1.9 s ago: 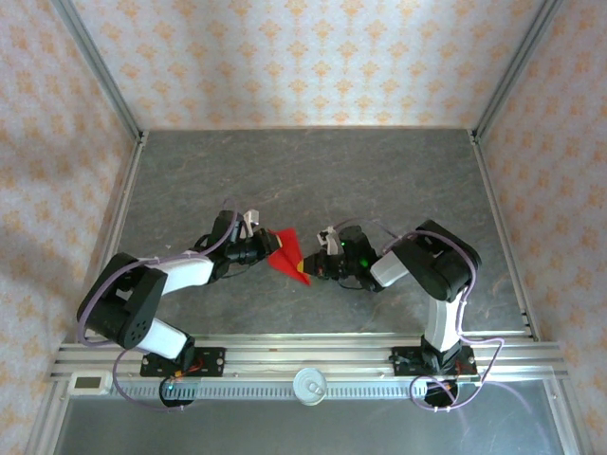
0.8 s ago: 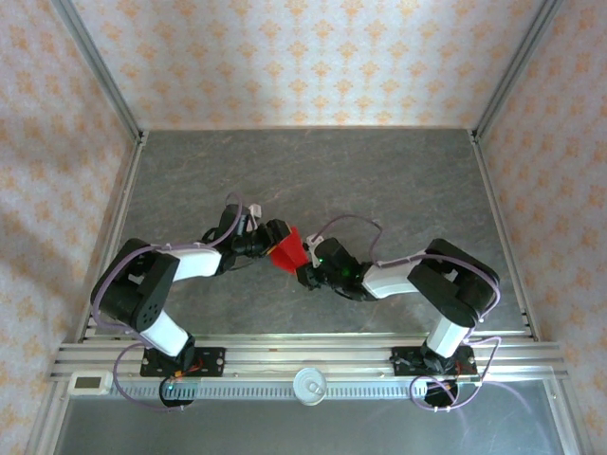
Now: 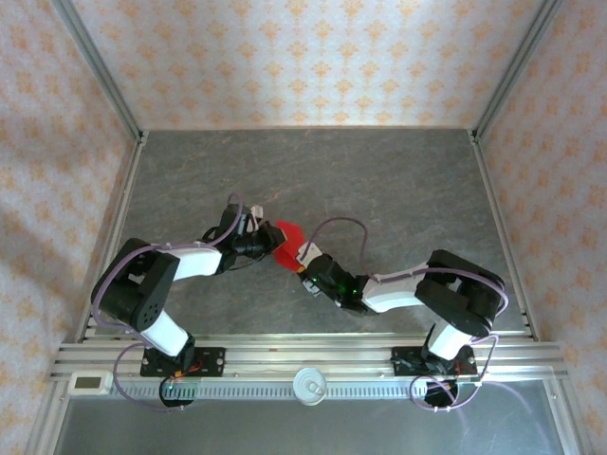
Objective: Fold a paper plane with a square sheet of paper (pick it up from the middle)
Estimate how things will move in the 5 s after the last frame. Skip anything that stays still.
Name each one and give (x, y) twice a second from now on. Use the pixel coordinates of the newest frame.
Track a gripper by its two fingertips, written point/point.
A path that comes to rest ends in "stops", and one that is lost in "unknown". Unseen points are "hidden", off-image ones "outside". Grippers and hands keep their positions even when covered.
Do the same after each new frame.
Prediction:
red folded paper: (289, 247) (289, 247) (289, 248) (289, 248) (288, 248) (285, 251) (282, 253) (277, 254) stops
robot's left gripper: (285, 239)/(286, 238) (286, 239)/(287, 238) (287, 239)/(288, 238) (287, 236)/(290, 233) (287, 236)/(290, 234) (277, 239)/(288, 231) (271, 236)/(285, 226) (270, 236)/(284, 226) (266, 236)/(277, 230) (272, 244)/(273, 243) (278, 246)/(278, 246)
robot's right gripper: (303, 268)/(312, 260) (304, 271)/(314, 261) (307, 267)/(312, 263) (308, 266)/(310, 264) (308, 265)/(309, 265) (304, 264)/(304, 264) (300, 268)/(300, 268) (292, 269)/(293, 269) (290, 269)/(290, 269) stops

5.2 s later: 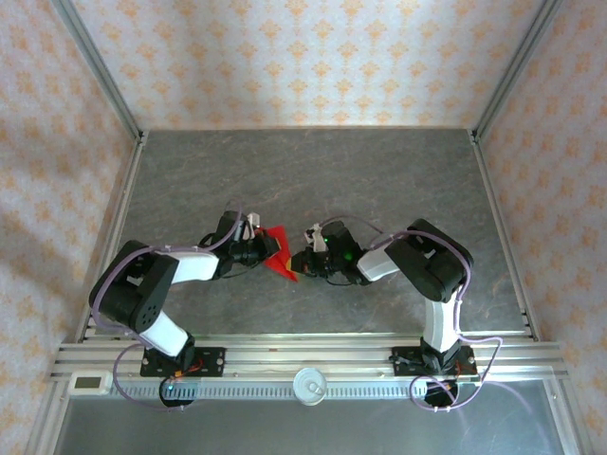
robot's right gripper: (288, 268)/(288, 268) (288, 267)/(288, 267) (288, 268)/(288, 268) (288, 267)/(288, 267) (289, 270)/(293, 271) (291, 274)/(292, 274) (292, 277)/(294, 278) (295, 281)/(295, 281) (295, 269)/(295, 269) (278, 264)/(279, 264) (283, 269)/(283, 270)

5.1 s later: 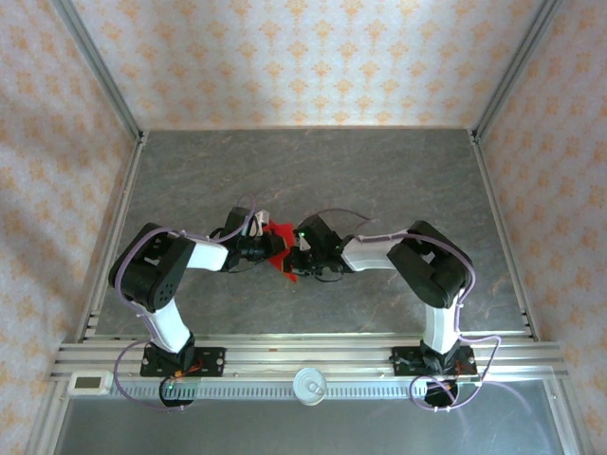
red folded paper: (280, 247) (280, 248) (281, 248) (281, 247) (281, 247) (281, 247) (281, 248) (285, 253) (290, 261) stops
robot's left gripper: (285, 246)/(285, 246) (286, 246)/(286, 246) (286, 246)/(286, 246) (286, 246)/(286, 246) (286, 246)/(286, 246) (286, 246)/(286, 246) (286, 246)/(286, 246) (284, 241)/(285, 240) (296, 255)/(297, 255) (295, 256)/(296, 256) (294, 248)/(294, 248)
robot's right gripper: (284, 270)/(284, 270) (295, 280)/(295, 280) (296, 282)/(296, 282) (285, 276)/(286, 276) (295, 282)/(295, 282) (283, 262)/(284, 262) (286, 262)/(286, 262) (293, 270)/(293, 270) (299, 276)/(299, 276) stops

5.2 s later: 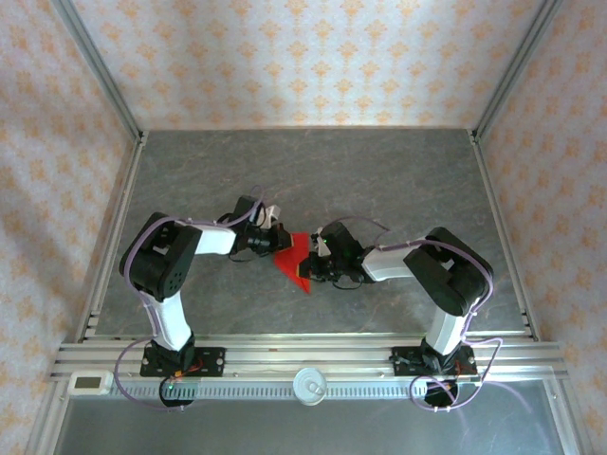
robot's left gripper: (291, 244)/(292, 243) (285, 232)/(285, 232) (273, 223)/(273, 222) (290, 235)/(290, 235) (291, 243)/(292, 243) stops
robot's right gripper: (299, 275)/(299, 275) (299, 275)/(300, 275) (300, 275)/(300, 275) (301, 276)/(301, 276) (300, 272)/(300, 272) (296, 266)/(296, 266) (313, 281)/(313, 281) (294, 271)/(295, 271) (315, 293)/(315, 293) (313, 286)/(320, 289) (308, 291)/(316, 295)

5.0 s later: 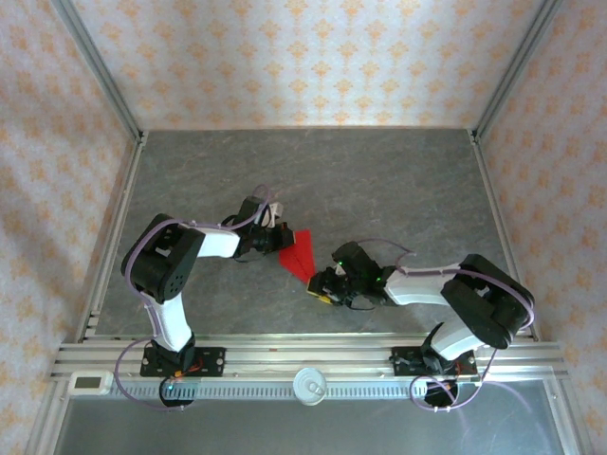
red folded paper: (298, 256) (298, 256) (298, 256) (298, 256) (298, 256) (313, 238) (332, 216) (325, 231) (319, 246) (320, 246) (323, 249)
robot's left gripper: (293, 241)/(293, 240) (293, 240)/(293, 240) (293, 240)/(293, 240) (293, 240)/(293, 240) (293, 240)/(293, 240) (289, 240)/(295, 238) (271, 216)/(284, 213) (236, 218)/(250, 211) (239, 222)/(253, 214) (253, 229)/(261, 224) (260, 232)/(266, 228)
robot's right gripper: (308, 290)/(316, 295) (307, 282)/(314, 287) (309, 287)/(318, 294) (309, 282)/(317, 288) (310, 277)/(315, 281) (314, 279)/(314, 279) (340, 245)/(340, 245) (338, 263)/(338, 262) (314, 254)/(326, 252) (323, 263)/(323, 263) (322, 268)/(322, 268)

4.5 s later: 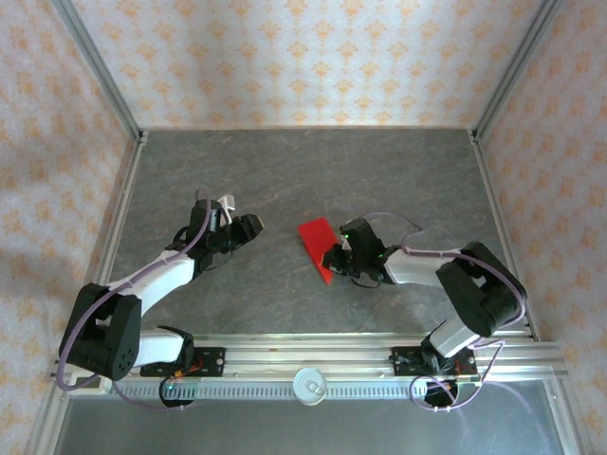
red folded paper: (320, 246) (323, 249) (320, 260) (320, 260) (318, 261) (315, 260) (314, 260) (315, 260) (315, 260) stops
robot's left gripper: (253, 229)/(261, 224) (259, 232)/(266, 228) (279, 238)/(282, 236) (308, 246)/(309, 246) (312, 251)/(312, 251) (308, 251)/(308, 251) (308, 252)/(308, 252) (308, 252)/(308, 252) (308, 252)/(308, 252) (308, 252)/(309, 252) (300, 238)/(308, 237)
robot's right gripper: (323, 262)/(324, 262) (322, 268)/(322, 268) (311, 268)/(311, 268) (346, 244)/(350, 250) (332, 257)/(340, 264) (327, 256)/(335, 263) (323, 252)/(331, 259) (316, 242)/(322, 247) (319, 250)/(323, 252) (323, 250)/(323, 250) (335, 246)/(335, 246)

